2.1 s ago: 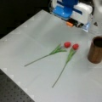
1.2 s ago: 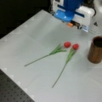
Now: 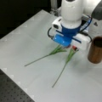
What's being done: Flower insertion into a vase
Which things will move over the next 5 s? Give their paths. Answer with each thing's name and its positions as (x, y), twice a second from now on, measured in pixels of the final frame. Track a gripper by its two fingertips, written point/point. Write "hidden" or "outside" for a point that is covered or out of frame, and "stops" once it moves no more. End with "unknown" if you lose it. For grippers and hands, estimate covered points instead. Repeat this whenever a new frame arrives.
red tulip with green stem: (66, 63) (66, 63) (66, 63) (66, 63) (66, 63) (66, 63) (66, 63) (66, 63) (66, 64) (69, 63) (69, 55)
gripper: (63, 43)/(75, 50) (62, 50)/(74, 57) (62, 52)/(74, 59) (62, 54)/(73, 61) (61, 57)/(71, 64) (61, 60)/(70, 67) (60, 61)/(70, 68) (61, 62)/(69, 67) (64, 64)/(66, 65) (67, 63)/(68, 63) (68, 55)/(68, 56)

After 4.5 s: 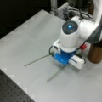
red tulip with green stem: (69, 63) (69, 55) (69, 48) (70, 40) (71, 32) (76, 17) (81, 18) (87, 24) (94, 30) (100, 36) hidden
gripper: (67, 63)/(68, 63) (68, 55)/(68, 56) (68, 49)/(69, 49) (69, 41)/(69, 42) (70, 33)/(71, 33) (76, 18)/(76, 19) (80, 19)/(81, 19) (97, 20)/(97, 21) outside outside outside

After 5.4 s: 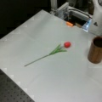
red tulip with green stem: hidden (100, 36) (100, 39) (100, 41) (100, 42) (100, 42) (100, 43) (99, 43) (100, 42) hidden (99, 43)
gripper: outside outside outside outside outside outside outside (100, 32)/outside (95, 31)/outside (86, 36)/(100, 45) (78, 31)/(91, 40)

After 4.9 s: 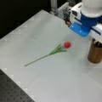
red tulip with green stem: (99, 44) (100, 42) stops
gripper: (80, 32)/(93, 41) (68, 31)/(79, 40) (54, 31)/(64, 39) (49, 32)/(59, 40) (44, 37)/(54, 44) (43, 45)/(53, 51) (41, 49)/(50, 55) (41, 50)/(50, 56) (40, 51)/(50, 57) (42, 53)/(50, 58) (46, 56)/(48, 57)

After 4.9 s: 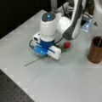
red tulip with green stem: (100, 41) (100, 41) (100, 41) (100, 41) (100, 41) (100, 41) (100, 41) (100, 43) (100, 44) (100, 45) (100, 45)
red tulip with green stem: (49, 54) (47, 54) (49, 50) (51, 47) (54, 43) (64, 38) (74, 34) (82, 36) (90, 38) (97, 40) (98, 40)
gripper: (45, 55)/(48, 57) (46, 56)/(47, 56) (48, 56)/(48, 57) (49, 51)/(50, 51) (52, 44)/(53, 45) (63, 38)/(63, 39) (73, 36)/(73, 36) (95, 33)/(96, 33) (100, 30)/outside outside outside

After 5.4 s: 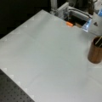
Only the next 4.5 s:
red tulip with green stem: (99, 40) (100, 39) (100, 37) (100, 39) (100, 41) (100, 41) (100, 41) (99, 41) (100, 42) (100, 43)

